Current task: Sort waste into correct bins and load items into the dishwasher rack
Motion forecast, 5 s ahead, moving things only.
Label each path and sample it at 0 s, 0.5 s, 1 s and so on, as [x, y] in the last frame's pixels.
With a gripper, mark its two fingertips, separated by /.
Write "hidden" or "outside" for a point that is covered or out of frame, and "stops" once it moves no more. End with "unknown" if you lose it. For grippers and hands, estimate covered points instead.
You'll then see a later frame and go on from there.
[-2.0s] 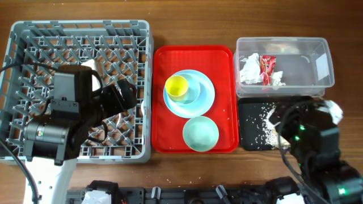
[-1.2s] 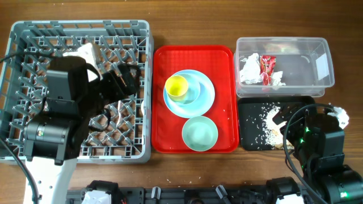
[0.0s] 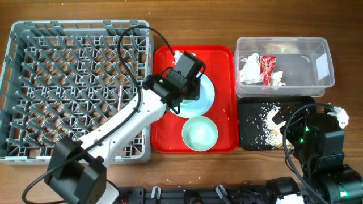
yellow cup: hidden hidden [144, 22] [131, 33] [127, 42] [123, 44] [118, 48] [119, 50] stops
robot's left gripper: [186, 84]/[193, 85] [191, 88]/[191, 88] [144, 17]/[144, 17] [124, 33]/[124, 33] [120, 35]/[120, 35] [114, 42]/[114, 42] [97, 46]/[98, 28] [132, 27]/[132, 27] [118, 41]/[118, 41] [117, 48]/[137, 42] [200, 107]/[215, 111]

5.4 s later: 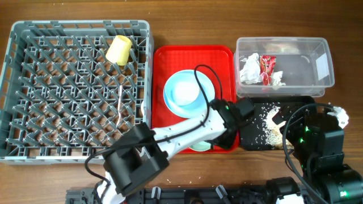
green bowl: [200, 134] [185, 119] [151, 80] [146, 91] [137, 101] [131, 103] [132, 97] [129, 109] [127, 112] stops
robot's left gripper: [213, 139]/[224, 143] [215, 125]/[215, 125] [155, 74]/[155, 74] [150, 87]/[150, 87] [134, 93]/[134, 93] [129, 96]/[129, 95] [128, 83]/[128, 83] [121, 99]/[120, 98] [112, 102]/[110, 94] [96, 91]/[115, 85] [149, 99]/[149, 99]

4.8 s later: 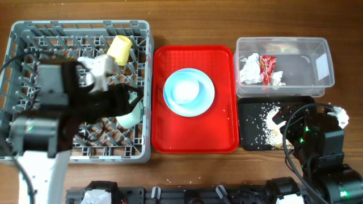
green bowl: [128, 111] [124, 113] [122, 115] stops
light blue bowl: [182, 88] [182, 88] [182, 88] [182, 88] [161, 71] [139, 61] [122, 68] [113, 75] [110, 79] [107, 84] [107, 86]
robot's left gripper: [131, 93]/[141, 92] [129, 115]/[129, 115] [129, 90]/[142, 85] [193, 81]/[207, 83] [197, 81]/[197, 81] [135, 50]/[135, 50] [114, 60]/[114, 60] [99, 59]/[100, 54] [71, 53]/[71, 51] [122, 75]/[122, 75] [89, 69]/[95, 65]

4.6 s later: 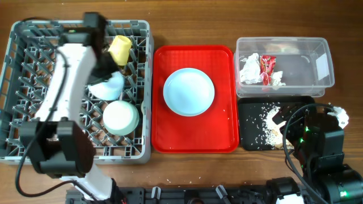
light blue plate: [189, 92] [189, 92] [189, 92] [188, 90] [169, 72] [139, 45] [136, 41] [138, 42] [138, 42] [142, 42] [139, 42]
robot's left gripper: [101, 79]/[103, 79] [118, 61]/[128, 57] [202, 91]/[212, 93] [211, 100]/[212, 100] [199, 49]/[199, 49] [133, 31]/[133, 31] [134, 28]/[134, 28] [141, 28]/[141, 28] [133, 26]/[135, 23] [121, 26]/[127, 19] [156, 23]/[159, 23]

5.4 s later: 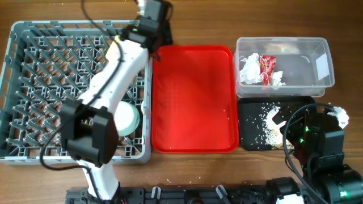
light blue plate: [135, 42] [129, 43] [125, 44] stops
robot's left gripper: [156, 32]/[160, 31] [90, 13]/outside [96, 41]/[128, 27] [96, 41]/[128, 27] [96, 42]/[128, 27] [96, 42]/[128, 27] [96, 42]/[128, 27] [95, 42]/[127, 28] [57, 134]/[87, 116] [77, 99]/[104, 101] [93, 110]/[118, 105]
robot's right gripper: [285, 104]/[306, 127] [285, 104]/[306, 127] [285, 104]/[306, 127] [309, 75]/[334, 84] [270, 98]/[299, 97] [257, 104]/[284, 103] [254, 104]/[280, 103] stops

